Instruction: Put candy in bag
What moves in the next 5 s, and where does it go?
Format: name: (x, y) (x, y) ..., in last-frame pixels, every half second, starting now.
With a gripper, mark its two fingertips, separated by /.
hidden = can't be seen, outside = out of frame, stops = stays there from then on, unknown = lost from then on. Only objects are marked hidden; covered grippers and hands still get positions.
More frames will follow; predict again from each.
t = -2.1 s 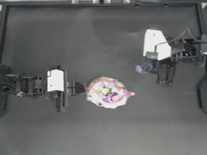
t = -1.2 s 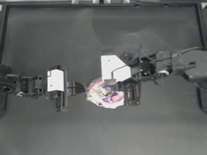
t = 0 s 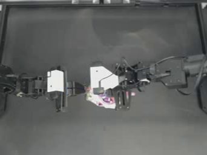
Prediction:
purple wrapped candy: (102, 95) (102, 96) (102, 96) (104, 95) (106, 94) (107, 93) (107, 92) (107, 93) stops
left gripper: (90, 89)/(90, 91) (90, 89)/(90, 91) (90, 89)/(90, 91) (89, 89)/(89, 90) (87, 88)/(87, 90) (84, 87)/(84, 89) (81, 87)/(81, 89) (84, 82)/(83, 96) (85, 79)/(85, 101) (83, 78)/(83, 100) (78, 76)/(78, 98)
right gripper: (102, 93)/(102, 97) (102, 94)/(101, 97) (101, 91)/(101, 99) (102, 85)/(104, 100) (108, 79)/(111, 99) (119, 78)/(121, 97) (129, 76)/(132, 95) (130, 76)/(131, 95) (130, 75)/(132, 95) (131, 74)/(133, 94) (135, 72)/(137, 93)

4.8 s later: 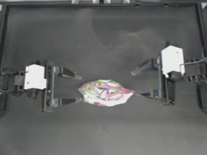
left gripper: (82, 78)/(82, 100) (74, 74)/(74, 96) (67, 70)/(67, 93) (64, 69)/(64, 92) (60, 68)/(60, 91) (55, 67)/(55, 90) (50, 66)/(50, 89) (46, 66)/(46, 89) (44, 67)/(43, 90) (41, 66)/(40, 90) (39, 66)/(39, 90)
right gripper: (132, 73)/(134, 94) (138, 70)/(139, 91) (140, 68)/(141, 89) (143, 67)/(144, 88) (148, 66)/(149, 87) (154, 64)/(155, 86) (159, 63)/(160, 85) (162, 62)/(163, 84) (166, 61)/(167, 84) (168, 61)/(170, 83) (170, 60)/(172, 83)

